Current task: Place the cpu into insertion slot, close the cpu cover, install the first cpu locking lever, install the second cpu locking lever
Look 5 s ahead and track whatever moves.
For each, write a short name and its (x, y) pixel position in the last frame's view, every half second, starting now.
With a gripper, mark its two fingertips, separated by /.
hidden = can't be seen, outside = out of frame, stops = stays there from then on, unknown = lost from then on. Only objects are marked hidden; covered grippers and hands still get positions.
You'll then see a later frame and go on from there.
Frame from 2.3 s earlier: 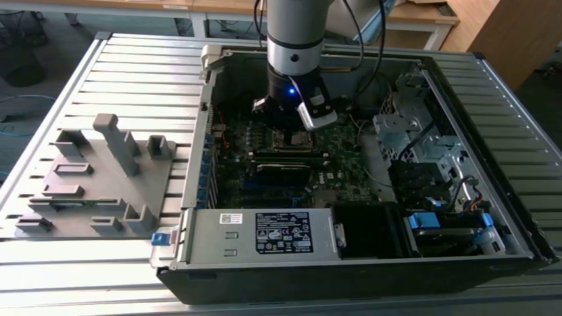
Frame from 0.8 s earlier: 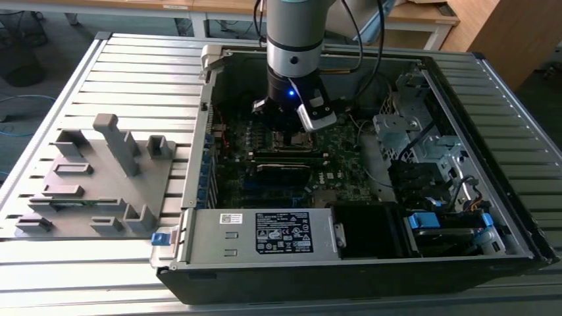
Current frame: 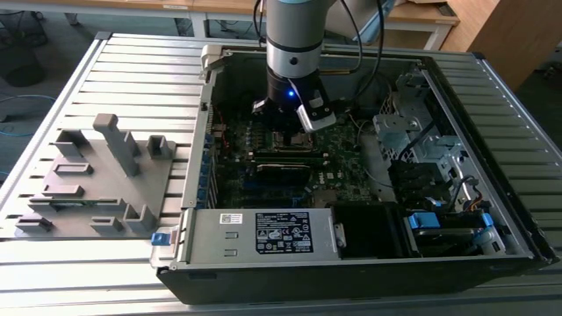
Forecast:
gripper: (289, 145)/(289, 145) (288, 145)/(287, 145) (285, 145)/(285, 145) (283, 145)/(283, 145) (282, 147)/(281, 147) (280, 147)/(280, 147) stops

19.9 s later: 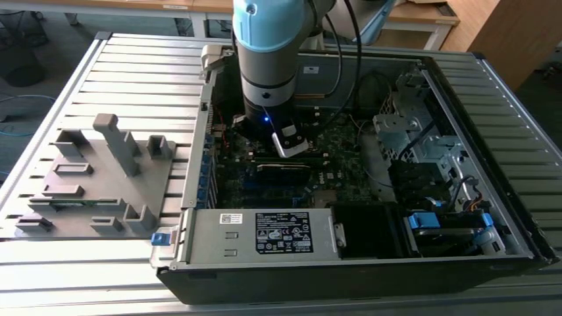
gripper: (271, 151)/(271, 151) (271, 151)/(271, 151) (271, 151)/(271, 151) (271, 152)/(271, 152) (271, 151)/(271, 151) (271, 149)/(271, 149) (271, 147)/(271, 147) (274, 147)/(274, 147) (281, 147)/(281, 147) (286, 146)/(286, 146) (286, 141)/(286, 141)

